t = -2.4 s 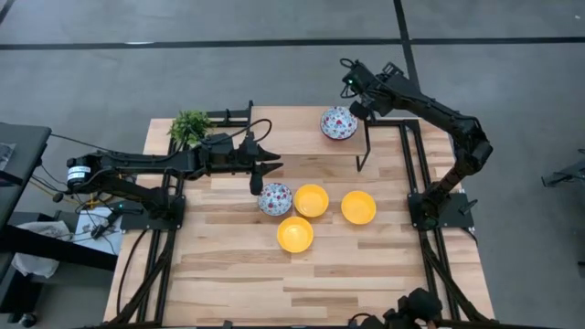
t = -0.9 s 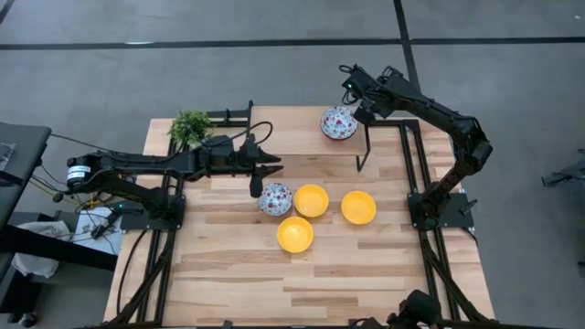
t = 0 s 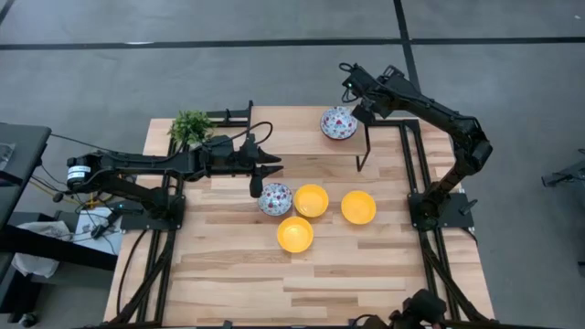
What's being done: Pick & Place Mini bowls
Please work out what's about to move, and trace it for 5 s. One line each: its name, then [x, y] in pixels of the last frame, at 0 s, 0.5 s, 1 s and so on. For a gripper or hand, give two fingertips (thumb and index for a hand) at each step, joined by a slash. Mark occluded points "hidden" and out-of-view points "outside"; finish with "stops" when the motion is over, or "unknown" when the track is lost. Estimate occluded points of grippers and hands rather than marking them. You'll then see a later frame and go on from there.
robot's left gripper: [282, 161]/[283, 167] [282, 161]/[283, 167] [282, 161]/[283, 167] [282, 161]/[283, 167] [282, 161]/[283, 167] [262, 178]/[262, 184] [258, 198]/[255, 204] [262, 203]/[259, 208] [264, 205]/[260, 210] stops
robot's right gripper: [376, 93]/[379, 89] [387, 86]/[390, 84] [383, 94]/[386, 91] [375, 99]/[378, 97] [379, 95]/[382, 92] [359, 114]/[362, 111] [344, 132]/[347, 129] [344, 138]/[346, 134] stops

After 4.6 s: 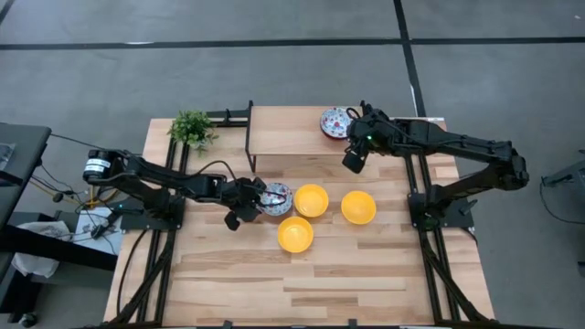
floral patterned bowl: [274, 199] [274, 199] [273, 197] [272, 186] [277, 177] [290, 177] [310, 188] stops
robot's left gripper: [265, 208]/[261, 212] [266, 209]/[263, 212] [265, 210]/[265, 210] [266, 202]/[266, 203] [267, 195]/[267, 195] [289, 196]/[289, 196] [305, 206]/[305, 207] stops
robot's right gripper: [347, 140]/[349, 137] [347, 140]/[350, 137] [347, 140]/[350, 137] [341, 142]/[343, 139] [320, 155]/[321, 152] [332, 157]/[332, 157] [338, 167]/[339, 164] [321, 176]/[325, 169] [316, 184]/[319, 178] stops

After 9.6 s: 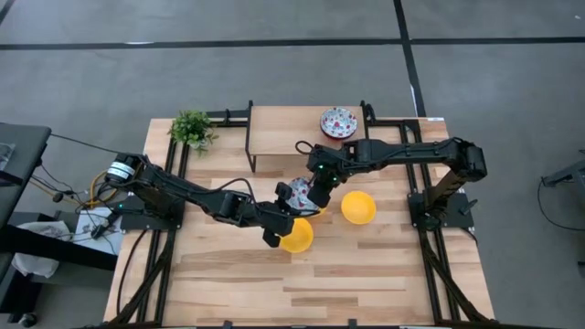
floral patterned bowl: [303, 196] [307, 199] [311, 201] [321, 182] [342, 120] [342, 111] [341, 115] [341, 120] stops
robot's left gripper: [301, 212]/[301, 212] [301, 212]/[300, 214] [296, 202]/[295, 209] [271, 191]/[272, 198] [268, 191]/[270, 198] [266, 182]/[267, 188] stops
robot's right gripper: [314, 188]/[316, 185] [315, 187]/[315, 187] [318, 191]/[318, 191] [327, 167]/[327, 167] [354, 111]/[354, 111] [353, 103]/[353, 103] [350, 110]/[350, 110] stops

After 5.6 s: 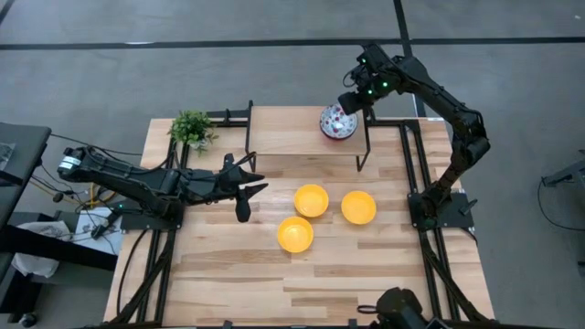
human hand: outside outside [402, 322]/[408, 307] [406, 322]/[412, 307] [406, 322]/[413, 306] [407, 322]/[415, 307] [416, 325]/[423, 314] outside outside outside outside
robot's left gripper: [266, 178]/[268, 184] [266, 178]/[268, 184] [266, 178]/[268, 184] [266, 178]/[268, 184] [266, 178]/[268, 184] [266, 178]/[268, 184] [266, 178]/[268, 184] [264, 197]/[265, 204] [276, 229]/[274, 240] [282, 237]/[279, 247] [288, 237]/[285, 246]
robot's right gripper: [347, 107]/[349, 106] [346, 97]/[347, 97] [356, 78]/[356, 78] [360, 79]/[360, 79] [362, 83]/[362, 83] [365, 84]/[365, 84] [367, 80]/[367, 80] [359, 88]/[359, 88] [352, 158]/[352, 158] [360, 187]/[360, 187] [355, 212]/[355, 212]

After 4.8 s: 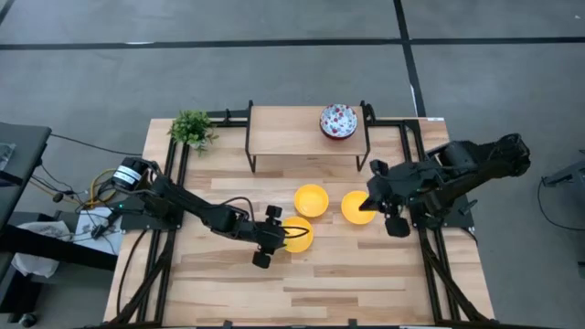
yellow bowl: [294, 235] [294, 235] [293, 236] [291, 238] [291, 235] [287, 224] [281, 203] [271, 150] [270, 127] stops
robot's left gripper: [288, 236]/[285, 245] [287, 240]/[284, 250] [284, 242]/[281, 251] [283, 243]/[279, 250] [283, 247]/[281, 250] [282, 249]/[282, 249] [283, 218]/[283, 218] [276, 169]/[276, 169] [275, 144]/[275, 144] stops
robot's right gripper: [361, 209]/[361, 209] [353, 214]/[353, 214] [350, 216]/[350, 216] [350, 216]/[350, 216] [350, 216]/[350, 216] [350, 216]/[350, 216] [347, 213]/[347, 213] [346, 208]/[346, 208] [345, 193]/[345, 193] [344, 185]/[344, 185] [344, 186]/[344, 186]

